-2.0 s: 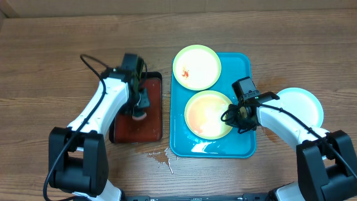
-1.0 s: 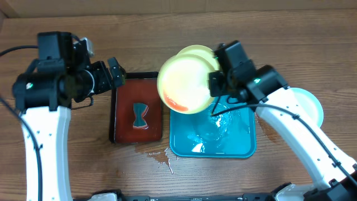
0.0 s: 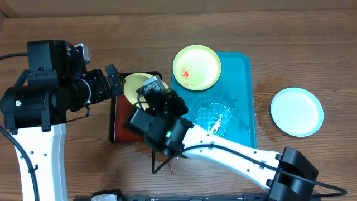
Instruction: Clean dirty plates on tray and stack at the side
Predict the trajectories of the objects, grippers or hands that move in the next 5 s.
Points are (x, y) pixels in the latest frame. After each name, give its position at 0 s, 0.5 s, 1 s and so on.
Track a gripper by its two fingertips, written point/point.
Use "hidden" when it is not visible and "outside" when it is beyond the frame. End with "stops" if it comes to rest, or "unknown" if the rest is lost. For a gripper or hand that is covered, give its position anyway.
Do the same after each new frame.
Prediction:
yellow plate with orange smear: (147, 93) (147, 87) (147, 86) (147, 86) (156, 84) (203, 79) (287, 77) (299, 105) (297, 111) stops
right gripper: (152, 97)/(157, 100) (153, 92)/(159, 95) (153, 92)/(159, 95) (152, 93)/(158, 96) (163, 87)/(169, 90) (215, 81)/(220, 84) (304, 88)/(309, 92) (312, 111)/(317, 116) (292, 99)/(297, 107) (230, 63)/(233, 75) (215, 67)/(220, 70)

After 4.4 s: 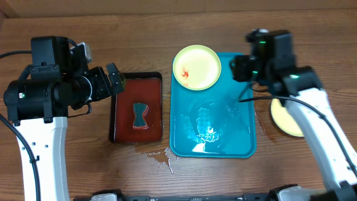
yellow plate with red stain: (197, 68) (197, 68) (202, 74) (210, 88) (210, 108) (210, 111) stops
green and red sponge: (141, 116) (141, 116) (141, 116) (141, 116) (141, 116) (141, 116) (141, 116) (139, 113) (137, 111) stops
left gripper: (117, 90)/(124, 82) (117, 90)/(124, 82) (117, 90)/(124, 82) (117, 90)/(124, 82) (117, 90)/(124, 82) (117, 90)/(124, 81) (130, 98)/(138, 89) (131, 102)/(139, 97) (131, 106)/(139, 105) (132, 108)/(140, 109) (131, 108)/(140, 109)
right gripper: (233, 63)/(235, 76) (218, 66)/(222, 71) (217, 70)/(222, 72) (228, 84)/(233, 87) (229, 111)/(234, 114) (228, 102)/(231, 111) (229, 97)/(231, 111) (235, 98)/(237, 111) (242, 100)/(242, 112) (242, 102)/(243, 112) (232, 105)/(235, 111)

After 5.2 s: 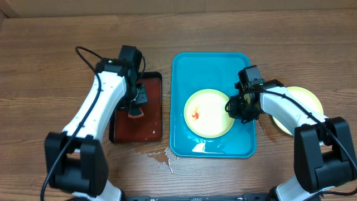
yellow plate with red stain: (209, 113) (208, 112) (208, 112) (205, 114) (202, 117) (202, 117) (202, 117) (201, 117) (201, 117) stops
green and red sponge: (136, 109) (138, 113) (139, 109) (147, 100) (172, 102) (194, 112) (190, 115) (198, 114) (187, 118) (188, 120) (198, 121)
left gripper: (131, 108)/(139, 109) (134, 111)/(142, 111) (135, 107)/(144, 108) (143, 99)/(152, 100) (168, 101)/(177, 103) (190, 111)/(198, 112) (186, 113)/(194, 116) (193, 112)/(202, 115) (183, 116)/(191, 119) (184, 118)/(193, 120) (194, 118)/(202, 120)
right gripper: (228, 107)/(233, 111) (228, 106)/(232, 110) (227, 107)/(231, 110) (224, 109)/(229, 112) (221, 111)/(226, 114) (220, 111)/(225, 114) stops

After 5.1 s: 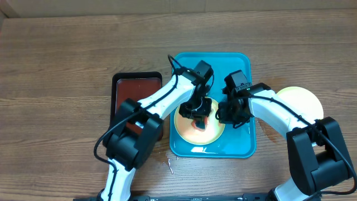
yellow plate with red stain: (200, 120) (199, 120) (198, 119) (198, 119) (199, 120) (197, 110) (183, 93) (164, 95) (144, 97) (141, 94) (141, 93)
green and red sponge: (200, 121) (193, 127) (180, 119) (159, 109) (136, 112) (134, 121) stops
left gripper: (196, 118)/(204, 119) (188, 124)/(197, 126) (175, 117)/(184, 119) (154, 107)/(163, 109) (131, 111)/(140, 112) (128, 106)/(140, 104) (125, 85)/(139, 80) (124, 89)/(135, 83) (122, 93)/(132, 86) stops
right gripper: (218, 113)/(223, 116) (218, 113)/(223, 116) (217, 113)/(222, 116) (218, 113)/(223, 116) (219, 114)/(224, 117) (216, 104)/(221, 107) (199, 89)/(205, 93) (175, 95)/(181, 98) (151, 101)/(157, 103) (145, 99)/(151, 102) (144, 98)/(150, 101)

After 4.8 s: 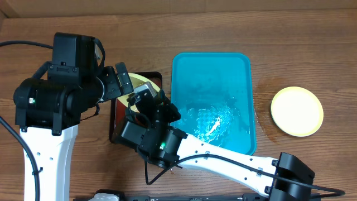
yellow plate with red stain: (141, 93) (141, 93) (146, 87) (146, 87) (147, 88) (149, 90) (237, 53) (287, 93) (297, 109) stops
right gripper: (144, 98)/(150, 101) (144, 98)/(150, 101) (146, 92)/(152, 95) (146, 92)/(152, 95) (146, 93)/(152, 96) (154, 90)/(160, 93) (257, 66)/(262, 70) (305, 104)/(310, 108) (297, 106)/(307, 120) (254, 111)/(268, 119) (252, 107)/(281, 104)

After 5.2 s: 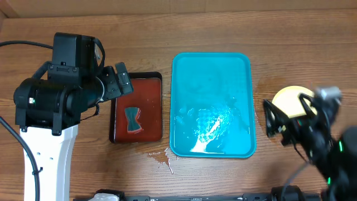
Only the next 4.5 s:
left gripper: (122, 94)/(131, 87) (122, 94)/(131, 87) (122, 94)/(131, 87) (122, 94)/(131, 87) (119, 95)/(129, 88) (103, 95)/(125, 89) (89, 97)/(125, 94) (101, 113)/(131, 111) (105, 117)/(133, 115) (106, 118)/(134, 116)
right gripper: (265, 100)/(302, 95) (261, 107)/(295, 103) (257, 113)/(288, 109) (255, 114)/(286, 110) stops

